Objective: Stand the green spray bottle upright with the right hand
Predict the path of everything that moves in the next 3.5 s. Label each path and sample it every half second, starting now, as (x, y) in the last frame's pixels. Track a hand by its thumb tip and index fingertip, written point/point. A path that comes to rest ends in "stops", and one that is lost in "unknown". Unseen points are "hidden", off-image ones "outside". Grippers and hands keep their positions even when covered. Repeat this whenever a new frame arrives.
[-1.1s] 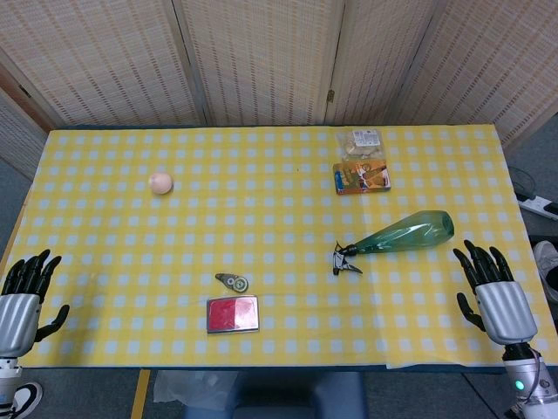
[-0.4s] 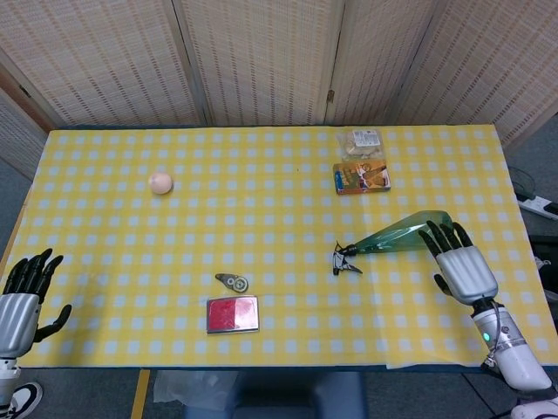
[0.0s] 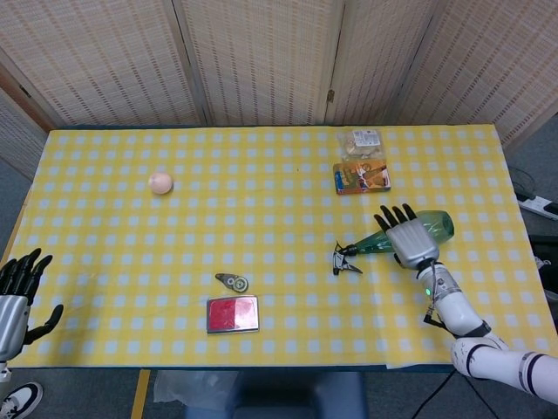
green spray bottle: (403, 237) (403, 237) (396, 234) (365, 227) (356, 230) (358, 237) (367, 245) (365, 244)
right hand: (396, 255)/(376, 216) (382, 251)/(364, 221) (371, 247)/(360, 226) (351, 238)/(347, 210) (355, 234)/(355, 207) (361, 240)/(366, 209) (377, 251)/(389, 200) (413, 264)/(435, 208)

